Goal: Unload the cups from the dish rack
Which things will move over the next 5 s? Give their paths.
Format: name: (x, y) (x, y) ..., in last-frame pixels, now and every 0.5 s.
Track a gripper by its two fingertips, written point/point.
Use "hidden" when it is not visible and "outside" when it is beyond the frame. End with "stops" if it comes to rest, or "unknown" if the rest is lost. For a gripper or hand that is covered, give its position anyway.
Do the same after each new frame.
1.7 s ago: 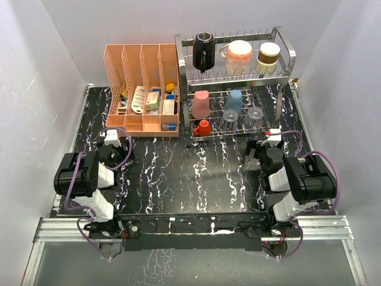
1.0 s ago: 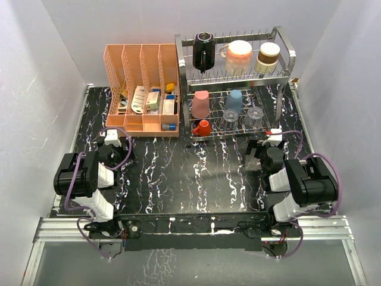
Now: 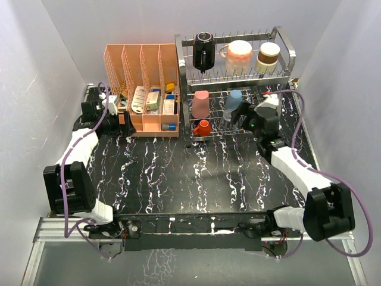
clear glass tumbler: (229, 120) (229, 120) (229, 120) hidden hidden (211, 134) (182, 147) (163, 152) (157, 156) (156, 153) (157, 148)
robot's left gripper: (119, 130)/(136, 131) (123, 136)/(139, 137) (125, 136)/(140, 137) (128, 138)/(142, 141) (131, 135)/(144, 143) (138, 134)/(149, 148) (149, 147)/(156, 169) (150, 144)/(155, 161) (152, 147)/(153, 150) (147, 144)/(148, 146) (151, 144)/(152, 145)
robot's right gripper: (233, 112)/(252, 117) (224, 117)/(244, 118) (221, 119)/(240, 118) (220, 120)/(236, 118) (221, 122)/(238, 121) (205, 136)/(222, 134) (174, 147)/(188, 150) (156, 152)/(165, 160) (154, 149)/(161, 161) (188, 135)/(202, 145) (213, 138)/(231, 146)

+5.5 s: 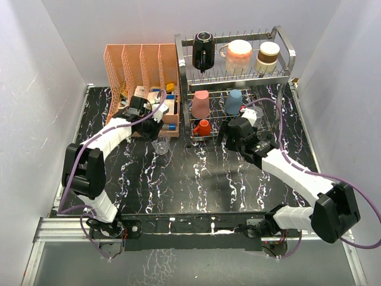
small red-orange mug: (203, 127) (203, 127) (203, 127) (202, 127) (201, 126) (205, 126) (213, 132) (196, 149) (175, 155) (165, 154) (157, 154)
robot's left gripper: (152, 134)/(157, 138) (141, 126)/(155, 135) (138, 130)/(152, 139) (138, 129)/(151, 139) (138, 130)/(151, 140) (139, 128)/(152, 139) (146, 133)/(155, 149) (156, 142)/(162, 162) (161, 143)/(165, 162) (164, 146)/(165, 148) (155, 148)/(156, 150)
robot's right gripper: (218, 139)/(238, 143) (206, 129)/(225, 128) (199, 129)/(216, 124) (197, 131)/(212, 124) (198, 129)/(207, 124) (202, 128)/(213, 123) (210, 135)/(222, 131) (189, 154)/(197, 153) (167, 156)/(170, 160) (159, 152)/(160, 157) (197, 130)/(206, 137)

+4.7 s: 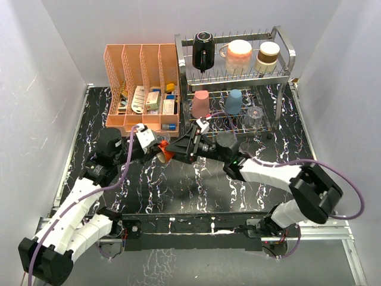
small red-orange mug: (165, 152) (150, 155) (138, 157) (140, 155) (142, 147) stops
clear glass tumbler: (254, 117) (254, 117) hidden hidden hidden hidden hidden hidden hidden hidden (196, 149)
robot's left gripper: (162, 145)/(164, 147) (145, 152)/(147, 154) (133, 156)/(135, 157) (136, 155)/(137, 156) (135, 144)/(139, 148) (133, 126)/(140, 130) (138, 121)/(150, 132) (143, 124)/(154, 138) (146, 126)/(155, 142) (148, 132)/(156, 148) (157, 143)/(161, 163)
robot's right gripper: (165, 147)/(169, 154) (214, 128)/(229, 134) (234, 123)/(255, 127) (241, 118)/(263, 120) (244, 115)/(265, 117) (245, 114)/(266, 116) (248, 114)/(264, 116) (245, 119)/(261, 122) (238, 123)/(255, 126) (230, 137)/(246, 140) (191, 145)/(203, 150)

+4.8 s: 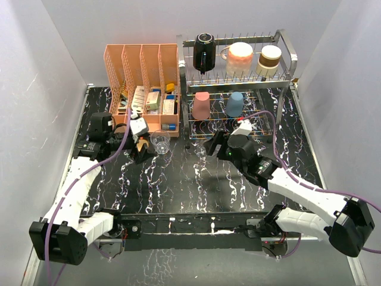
clear glass tumbler: (208, 147) (184, 151) (175, 155) (173, 160) (168, 167) (169, 167) (172, 164) stops
robot's left gripper: (150, 135)/(157, 153) (160, 144)/(164, 161) (163, 147)/(163, 151) (166, 149)/(166, 150) (162, 161)/(163, 163) (163, 158)/(163, 159) (165, 149)/(170, 158) (164, 138)/(172, 157) (160, 143)/(168, 163) (160, 142)/(169, 162) (160, 139)/(170, 159)
robot's right gripper: (206, 143)/(222, 146) (178, 145)/(186, 154) (169, 146)/(174, 158) (183, 139)/(191, 152) (225, 121)/(240, 131) (233, 116)/(252, 122) (230, 111)/(250, 112) (229, 114)/(248, 114) (230, 105)/(244, 105) (232, 113)/(240, 113) (231, 117)/(248, 117)

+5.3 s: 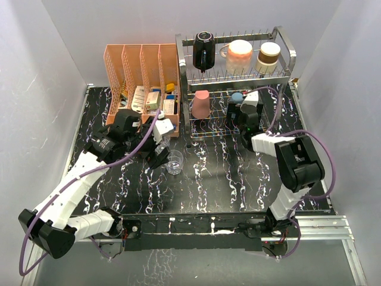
blue cup: (235, 105) hidden hidden (236, 113) (232, 123) (219, 142) (204, 152) (193, 154) (183, 153) (164, 166) (146, 176)
robot's left gripper: (160, 140)/(169, 161) (161, 142)/(170, 162) (161, 143)/(169, 164) (160, 143)/(169, 164) (161, 140)/(169, 162) (162, 144)/(169, 167) (169, 138)/(174, 161) (180, 139)/(184, 155) (179, 140)/(180, 142) (158, 156)/(158, 159) (139, 173)/(140, 175)
robot's right gripper: (231, 111)/(250, 112) (227, 105)/(245, 105) (228, 103)/(242, 103) (229, 109)/(244, 109) (220, 124)/(236, 123) (211, 136)/(224, 138) (193, 145)/(201, 153) (179, 143)/(183, 154) (186, 132)/(189, 147) (226, 126)/(238, 137) (226, 120)/(243, 126)

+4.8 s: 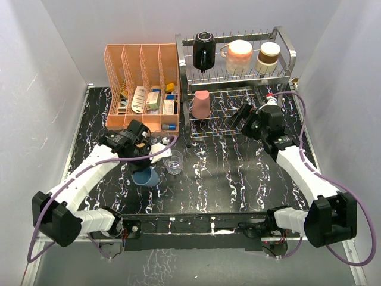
pink cup: (201, 105) (201, 105) (201, 105) (200, 104) (202, 105) (212, 110) (213, 123) (202, 134) (192, 139) (191, 146) (195, 154)
robot's left gripper: (142, 169)/(142, 171) (142, 168)/(143, 170) (148, 148)/(154, 161) (152, 145)/(158, 160) (154, 143)/(159, 159) (157, 140)/(162, 157) (168, 135)/(173, 154) (180, 135)/(181, 155) (182, 134)/(183, 139) (184, 135)/(185, 137) (195, 146)/(195, 148)
robot's right gripper: (227, 120)/(242, 128) (214, 122)/(233, 123) (204, 113)/(222, 110) (193, 108)/(210, 103) (196, 108)/(209, 104) (207, 114)/(221, 110) (208, 128)/(221, 128) (197, 136)/(202, 144) (185, 140)/(188, 149) (198, 134)/(204, 147) (237, 139)/(253, 151)

